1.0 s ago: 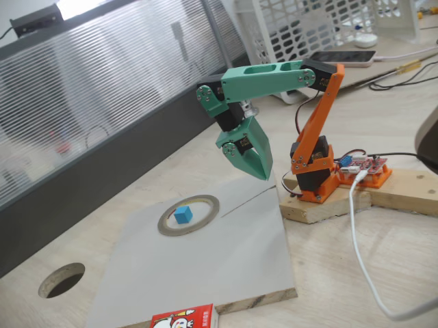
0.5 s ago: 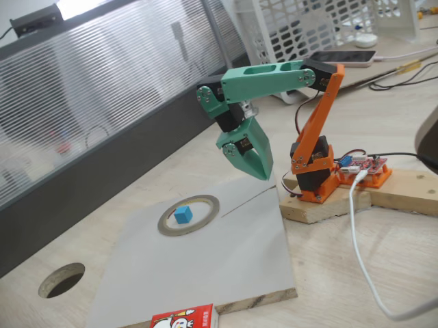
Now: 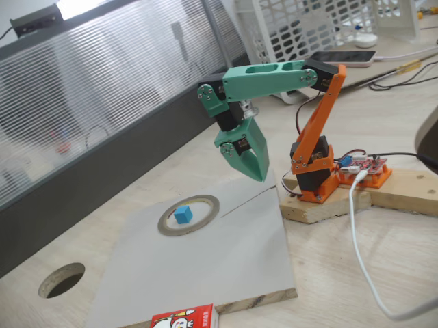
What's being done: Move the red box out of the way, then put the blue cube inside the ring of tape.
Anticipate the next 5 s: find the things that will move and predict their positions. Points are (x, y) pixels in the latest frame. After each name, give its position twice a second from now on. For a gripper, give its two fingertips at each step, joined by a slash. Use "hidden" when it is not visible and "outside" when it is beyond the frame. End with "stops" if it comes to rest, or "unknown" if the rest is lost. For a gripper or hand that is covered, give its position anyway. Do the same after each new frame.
green robot gripper: (261, 181)/(264, 181) (274, 191)/(276, 190) (271, 193)/(273, 193) stops

